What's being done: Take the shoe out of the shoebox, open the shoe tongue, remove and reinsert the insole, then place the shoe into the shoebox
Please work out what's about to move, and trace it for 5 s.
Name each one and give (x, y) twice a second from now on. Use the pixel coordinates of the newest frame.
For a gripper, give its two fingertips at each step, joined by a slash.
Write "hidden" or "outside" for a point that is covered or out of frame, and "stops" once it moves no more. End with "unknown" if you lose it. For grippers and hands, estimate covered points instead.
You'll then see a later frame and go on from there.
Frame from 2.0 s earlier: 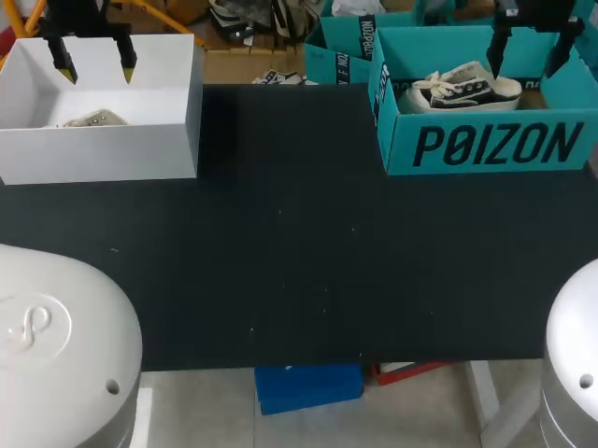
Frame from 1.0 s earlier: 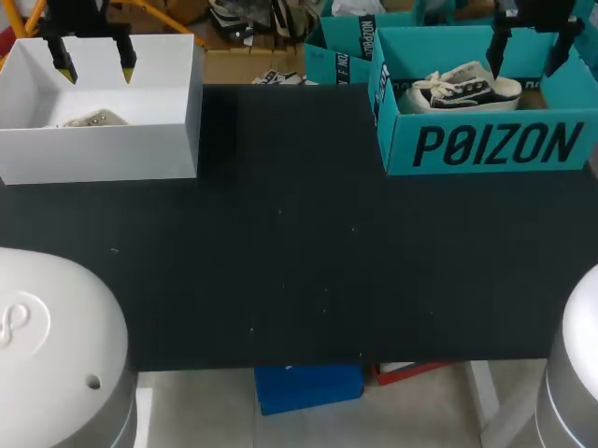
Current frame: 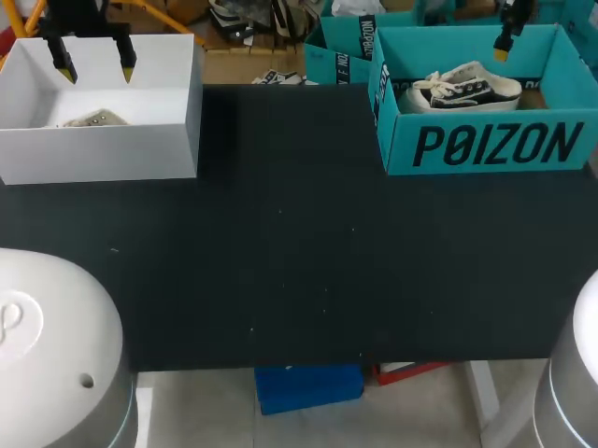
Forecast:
robot's right gripper: (498, 60)/(512, 36) (502, 61)/(494, 34) (506, 65)/(480, 39) (497, 72)/(474, 48) (491, 70)/(470, 47) (487, 77)/(472, 56) (482, 83)/(477, 74) (481, 90)/(476, 83) (476, 103)/(472, 96) (471, 114)/(467, 107) (468, 109)/(468, 109)

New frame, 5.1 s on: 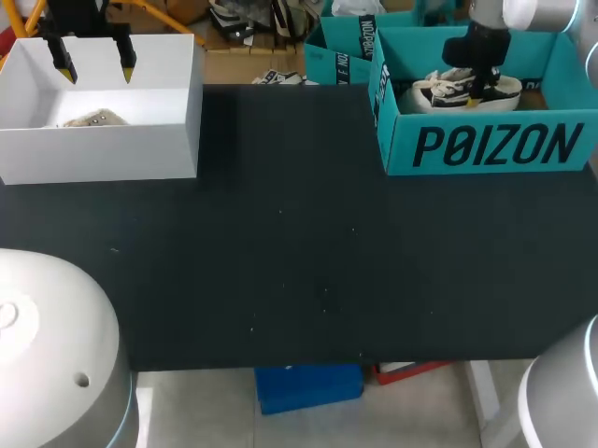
black and white canvas sneaker: (462, 95) (468, 76) (477, 57) (474, 33) (392, 35) (306, 113) (272, 175) (272, 208) (273, 226) (271, 231) (271, 231)
robot's right gripper: (469, 106)/(469, 106) (476, 85)/(475, 84) (487, 62)/(487, 62) (478, 42)/(478, 41) (389, 53)/(389, 52) (304, 134)/(304, 133) (273, 190)/(273, 190) (276, 226)/(276, 226) (278, 240)/(278, 240) (273, 251)/(273, 245) (279, 242)/(279, 206)

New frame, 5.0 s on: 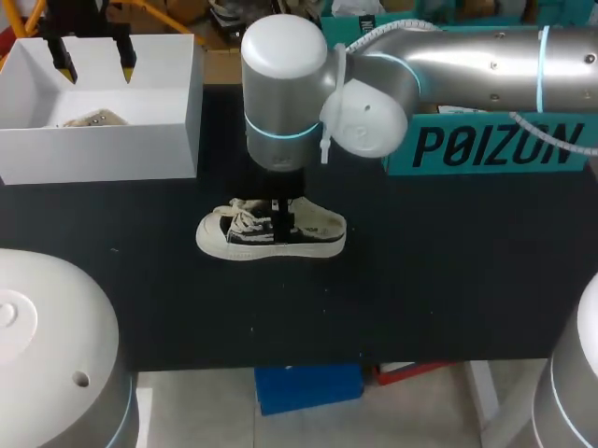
robot's right gripper: (279, 242)/(279, 206) (290, 215)/(289, 173) (311, 228)/(310, 184) (334, 221)/(328, 179) (335, 221)/(330, 179) (339, 229)/(336, 188) (337, 239)/(336, 200) (330, 247)/(330, 209) (323, 251)/(323, 214) (318, 254)/(318, 217) (314, 254)/(314, 223)

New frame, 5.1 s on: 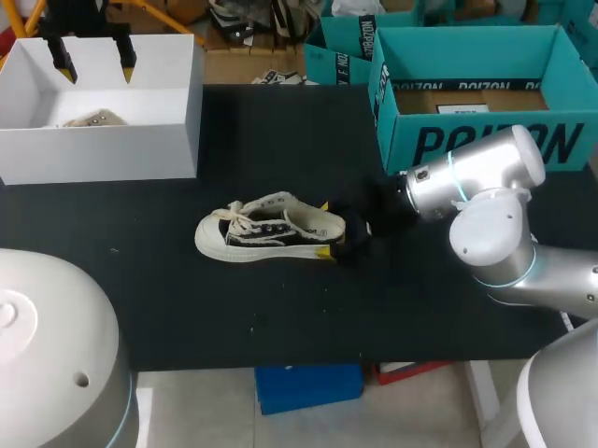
robot's left gripper: (77, 79)/(125, 80) (77, 80)/(126, 79) (128, 110)/(179, 103) (181, 168)/(234, 164) (218, 187)/(268, 191) (253, 203)/(300, 211) (260, 211)/(301, 223) (269, 216)/(281, 220) (276, 207)/(276, 207) (263, 191)/(264, 191) (228, 189)/(229, 189)

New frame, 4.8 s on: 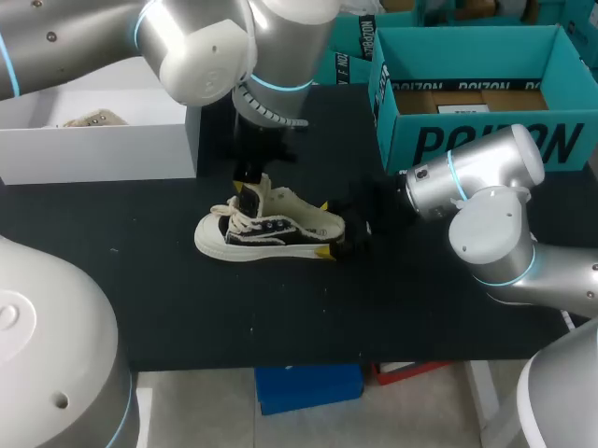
robot's left gripper: (240, 187)/(241, 187) (219, 195)/(220, 195) (209, 203)/(221, 203) (191, 181)/(237, 181) (189, 159)/(232, 169) (213, 167)/(222, 174) (231, 178)/(231, 178) (233, 175)/(233, 175) (234, 175)/(234, 175) (266, 179)/(266, 179) (280, 199)/(280, 199)

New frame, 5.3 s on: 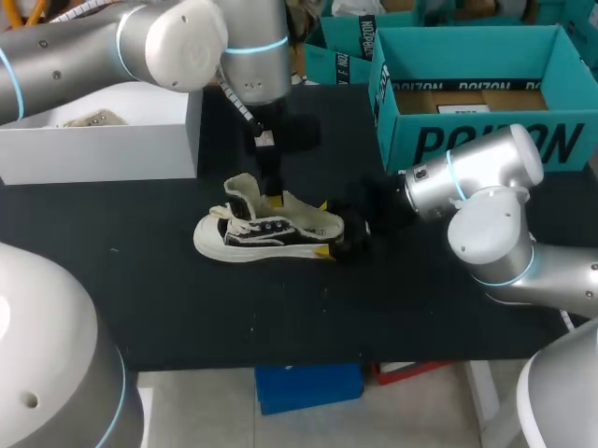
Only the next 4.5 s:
robot's left gripper: (279, 209)/(279, 209) (279, 227)/(279, 227) (281, 237)/(281, 237) (280, 247)/(280, 247) (281, 251)/(281, 251) (282, 250)/(282, 253) (280, 246)/(280, 253) (267, 247)/(269, 258) (261, 241)/(263, 253) (259, 235)/(261, 245)

